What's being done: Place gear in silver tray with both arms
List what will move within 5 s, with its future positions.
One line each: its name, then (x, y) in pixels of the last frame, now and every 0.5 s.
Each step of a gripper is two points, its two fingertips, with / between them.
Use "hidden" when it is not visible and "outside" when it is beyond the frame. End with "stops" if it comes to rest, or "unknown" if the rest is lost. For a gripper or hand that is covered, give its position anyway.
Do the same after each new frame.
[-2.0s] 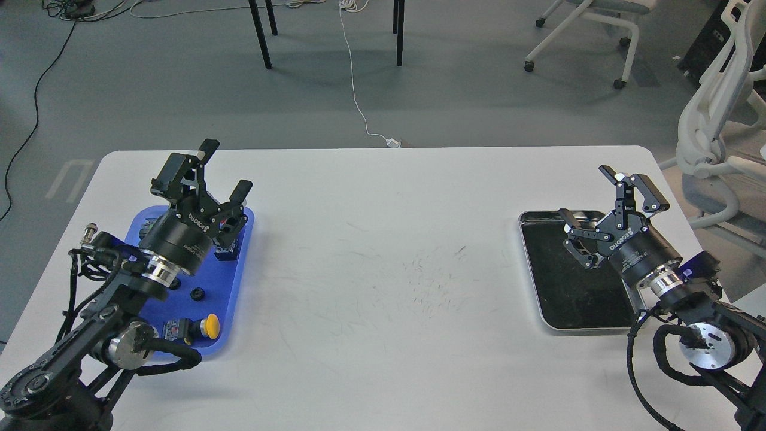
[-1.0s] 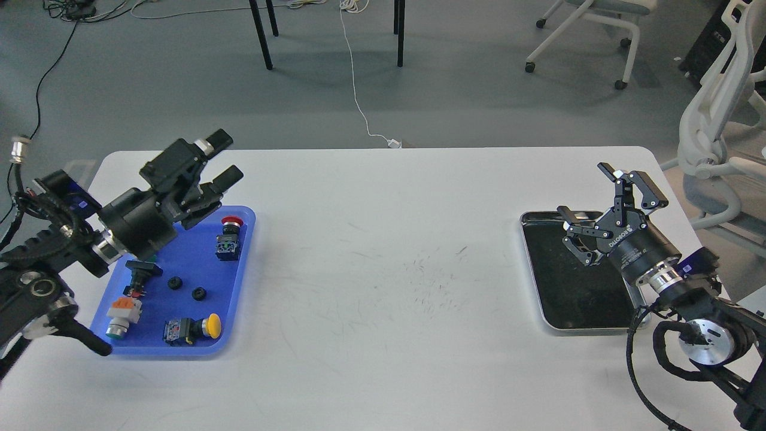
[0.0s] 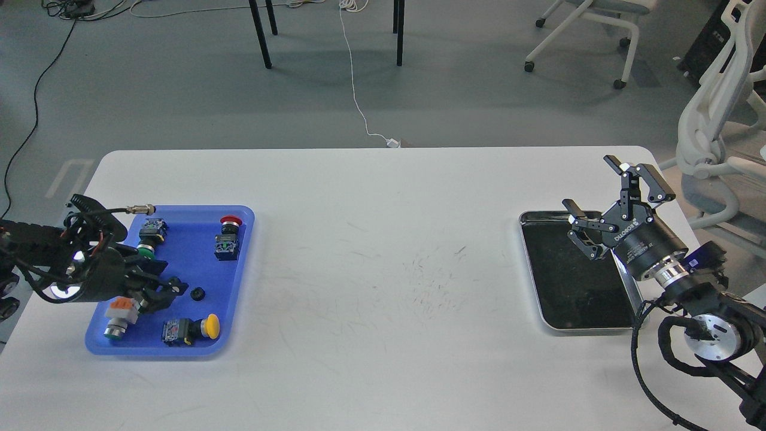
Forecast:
small black gear: (175, 284) (175, 284) (175, 284) (191, 246) hidden hidden hidden (408, 285) stops
robot's left gripper: (185, 288)/(165, 269) (180, 289)/(165, 276) (179, 288)/(174, 284) (191, 255)/(186, 251) (340, 217)/(337, 211) (445, 279)/(442, 272) (413, 283)/(409, 274) (422, 296)/(407, 257) (398, 136)/(380, 157) (205, 102)/(239, 142) (191, 100)/(229, 140)
robot's right gripper: (607, 158)/(568, 197) (607, 157)/(568, 197) (607, 158)/(568, 198) (608, 158)/(569, 198) (598, 84)/(560, 132) (570, 14)/(539, 72) (564, 24)/(535, 81) (567, 25)/(539, 82) (544, 144)/(550, 180) (468, 245)/(498, 230) (404, 288)/(418, 256)

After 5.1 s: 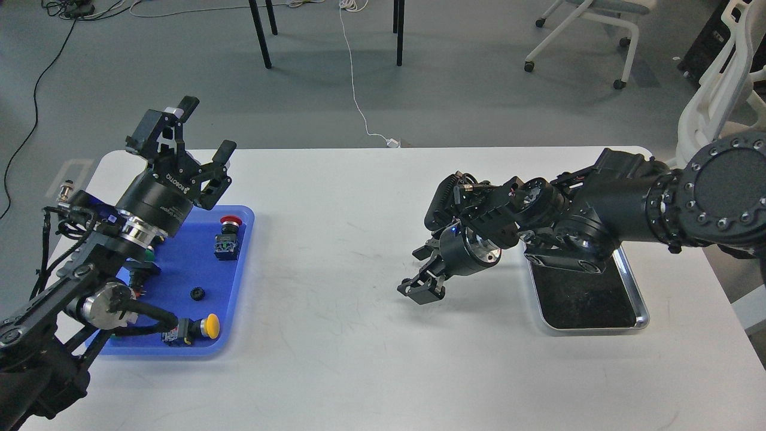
small black gear: (408, 285) (408, 285) (408, 285) (408, 285) (407, 281) (415, 265) (487, 235) (579, 243) (567, 250) hidden hidden
robot's left gripper: (192, 102)/(229, 142) (195, 109)/(232, 148) (190, 110)/(229, 149) (191, 111)/(229, 151) (190, 113)/(229, 152) (191, 112)/(230, 152) (195, 113)/(234, 152) (196, 112)/(236, 152) (195, 112)/(235, 151) (185, 109)/(224, 149) (276, 196)/(261, 206)
robot's right gripper: (404, 291)/(417, 261) (407, 294)/(418, 270) (407, 296)/(416, 276) (401, 295)/(410, 278) (406, 289)/(409, 283) (400, 271)/(402, 266) (485, 234)/(488, 228) (578, 246)/(582, 240) (559, 259)/(575, 241) (530, 211)/(563, 193) (517, 140)/(516, 175)

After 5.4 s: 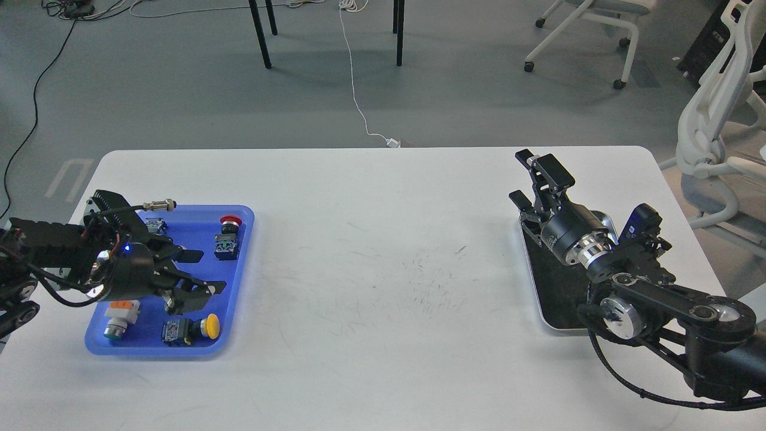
small black gear: hidden hidden (197, 293) (224, 277) (311, 228) hidden hidden (426, 308) stops
robot's left gripper: (222, 286)/(202, 262) (203, 295)/(186, 276) (202, 294)/(197, 288) (199, 282)/(196, 279) (312, 223)/(309, 218) (420, 289)/(418, 284) (444, 313)/(442, 307) (437, 329)/(423, 287) (426, 225)/(398, 214) (241, 91)/(267, 133) (207, 99)/(238, 140)
robot's right gripper: (520, 153)/(513, 190) (523, 150)/(516, 187) (524, 148)/(516, 185) (529, 138)/(520, 176) (558, 34)/(531, 83) outside/(499, 19) outside/(475, 31) outside/(480, 31) (537, 66)/(537, 108) (486, 265)/(514, 249) (431, 315)/(445, 279)

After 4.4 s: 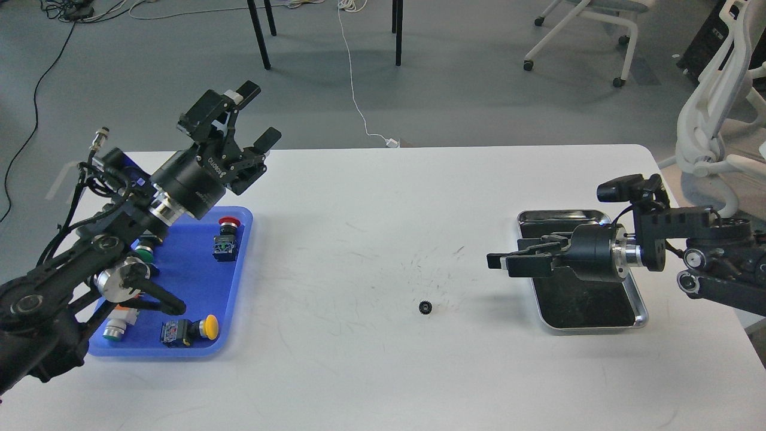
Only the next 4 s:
small black gear: (426, 308) (426, 308) (426, 308) (425, 307) (452, 284) (521, 225) (586, 279) (583, 288) (583, 289)
robot's left gripper: (256, 88)/(278, 130) (207, 99)/(238, 140) (210, 99)/(241, 140) (209, 98)/(241, 140) (210, 99)/(242, 141) (215, 102)/(247, 143) (220, 100)/(252, 142) stops
robot's right gripper: (493, 257)/(521, 245) (435, 312)/(450, 276) (421, 319)/(428, 297) (419, 314)/(423, 303) (424, 308)/(426, 302) (507, 227)/(510, 222) (578, 279)/(582, 275) (570, 299)/(593, 273) (537, 219)/(568, 208)

